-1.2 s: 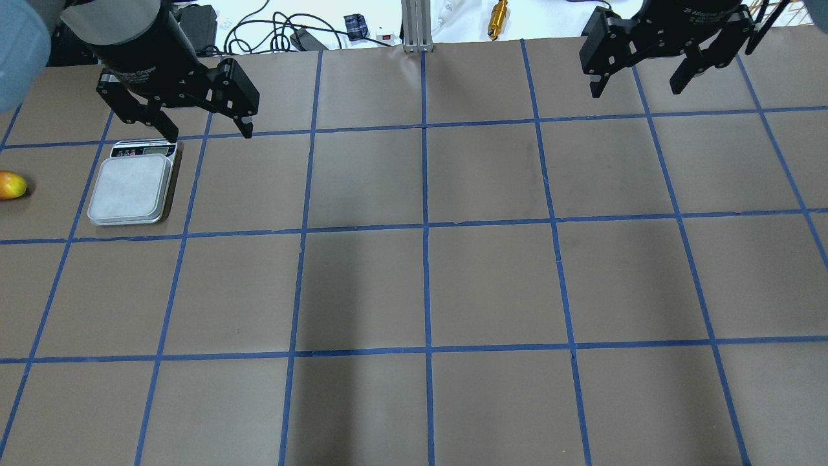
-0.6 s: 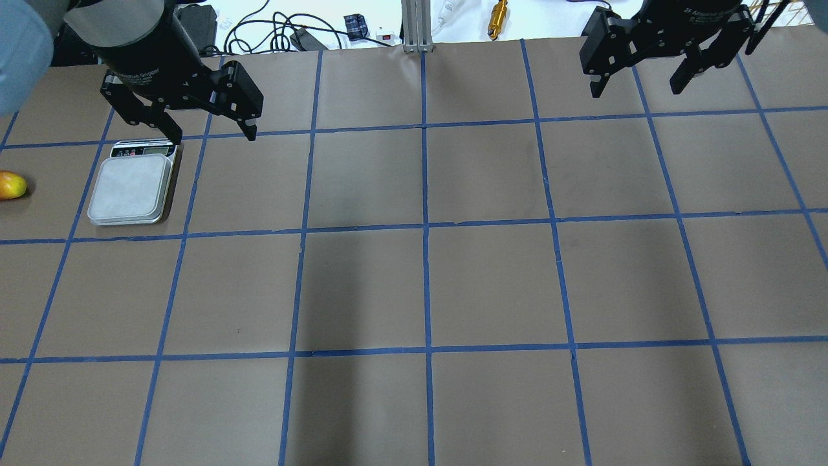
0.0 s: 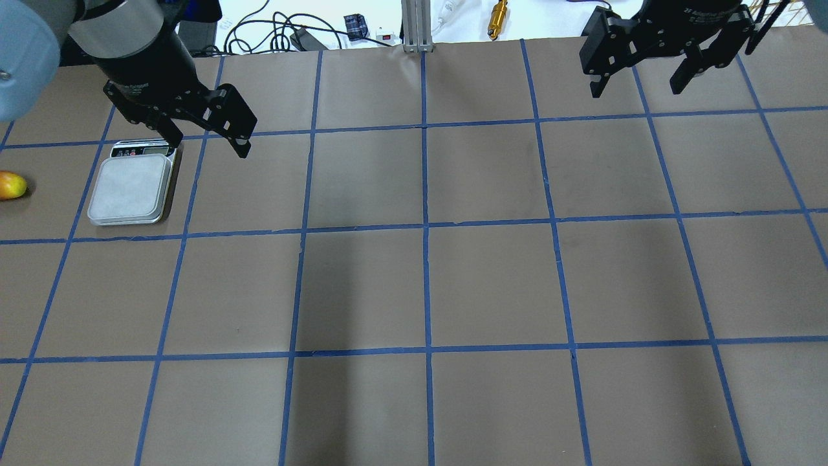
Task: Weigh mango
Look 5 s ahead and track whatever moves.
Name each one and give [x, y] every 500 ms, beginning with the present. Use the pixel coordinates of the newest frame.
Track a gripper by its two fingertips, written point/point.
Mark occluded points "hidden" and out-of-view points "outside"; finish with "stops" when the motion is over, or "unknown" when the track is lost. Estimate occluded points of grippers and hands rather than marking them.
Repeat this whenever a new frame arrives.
robot's left gripper: [181, 143]/[243, 151] [126, 150]/[169, 169] [70, 154]/[96, 180] [19, 162]/[32, 197] outside outside outside outside [3, 171]/outside outside [15, 165]/[9, 191]

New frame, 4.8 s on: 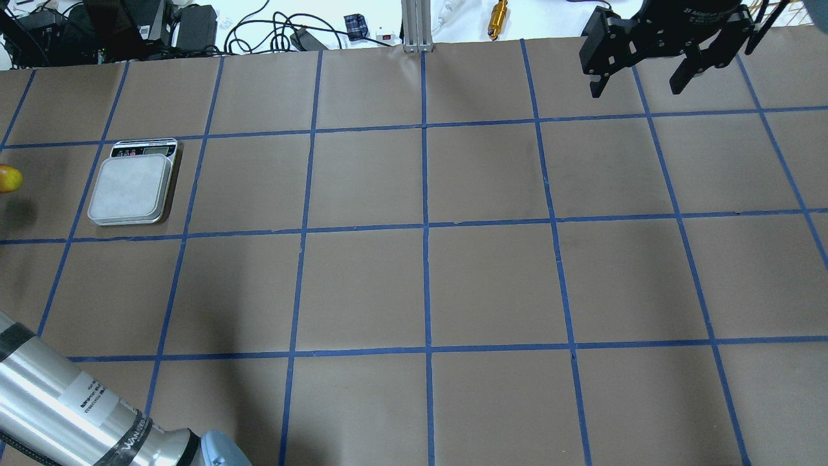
red-yellow mango: [1, 179] [26, 167] [84, 161] [112, 169] stops
robot's left gripper: [4, 170]/outside [41, 157]/[34, 184] [90, 153]/[85, 180] [119, 162]/[116, 188] [122, 163]/[118, 196] [97, 142]/[92, 182] [60, 140]/[56, 184] [18, 152]/[26, 198] [33, 170]/[61, 206] [99, 171]/[151, 192] [166, 176]/[230, 183]

